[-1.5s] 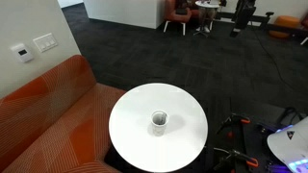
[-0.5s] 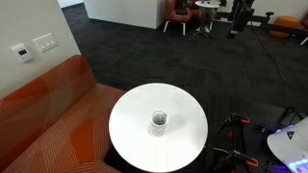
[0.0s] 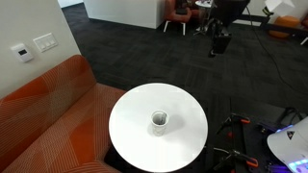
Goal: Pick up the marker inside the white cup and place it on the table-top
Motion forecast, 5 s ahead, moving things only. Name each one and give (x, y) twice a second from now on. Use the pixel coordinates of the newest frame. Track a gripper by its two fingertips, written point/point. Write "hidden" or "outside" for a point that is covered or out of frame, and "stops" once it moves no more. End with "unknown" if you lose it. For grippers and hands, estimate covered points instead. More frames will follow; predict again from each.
gripper: (207, 36)/(210, 55) (186, 60)/(190, 78) (176, 79)/(181, 97) (169, 89)/(177, 106) (168, 89)/(176, 106) (165, 92)/(175, 109) (162, 97)/(171, 113) (160, 103)/(165, 112) (158, 107)/(163, 115) (158, 110)/(162, 117) (158, 111)/(162, 119)

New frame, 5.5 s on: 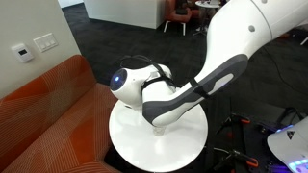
marker with blue cap: hidden hidden hidden hidden hidden hidden (165, 115) (166, 111) (171, 100) (177, 93) (173, 92)
gripper: (159, 113)/(163, 120) (160, 114)/(164, 120) (161, 113)/(164, 119) (161, 113)/(164, 118) (162, 114)/(164, 117) (163, 114)/(164, 117) (165, 109)/(167, 112) (168, 101)/(170, 104) (174, 90)/(176, 94) (182, 84)/(182, 88) (177, 86)/(177, 89)

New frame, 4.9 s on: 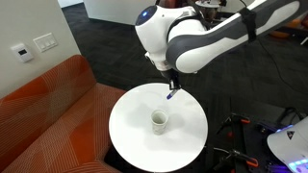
marker with blue cap: (173, 93) (171, 88) (167, 77) (166, 76) (159, 76) (157, 79) (158, 84) (161, 88) (162, 92) stops
gripper: (177, 85)/(177, 89) (175, 82)/(175, 86) (172, 72)/(172, 75) (172, 70)/(171, 73) (163, 73)/(161, 75) (160, 77)/(157, 78) (161, 82)/(159, 84) (164, 85)/(162, 87) (166, 89)/(164, 90) (168, 87)/(162, 92) (167, 80)/(158, 87)

